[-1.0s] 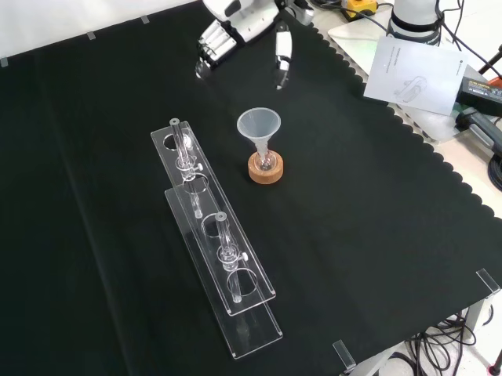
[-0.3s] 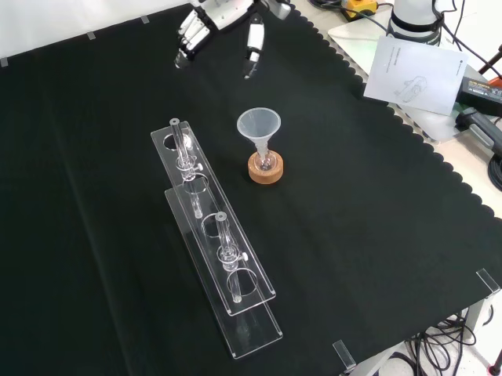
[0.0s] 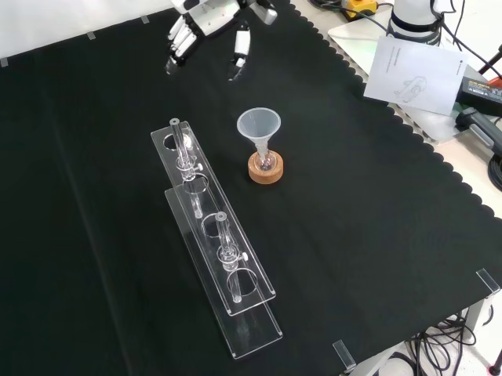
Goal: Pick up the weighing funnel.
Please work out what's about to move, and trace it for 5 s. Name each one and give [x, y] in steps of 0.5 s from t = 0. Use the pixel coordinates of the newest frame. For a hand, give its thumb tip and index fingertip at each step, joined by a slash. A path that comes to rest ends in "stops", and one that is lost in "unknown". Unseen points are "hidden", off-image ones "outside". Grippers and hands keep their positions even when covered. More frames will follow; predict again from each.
white five-fingered robot hand: [231, 79]/[169, 73] [219, 94]/[160, 92] [214, 117]/[159, 119] [213, 127]/[162, 130] [211, 136]/[165, 139] [206, 139]/[163, 141] [202, 140]/[163, 140] [202, 144]/[168, 144] [201, 144]/[172, 144] [200, 144]/[173, 143] [199, 140]/[171, 138]

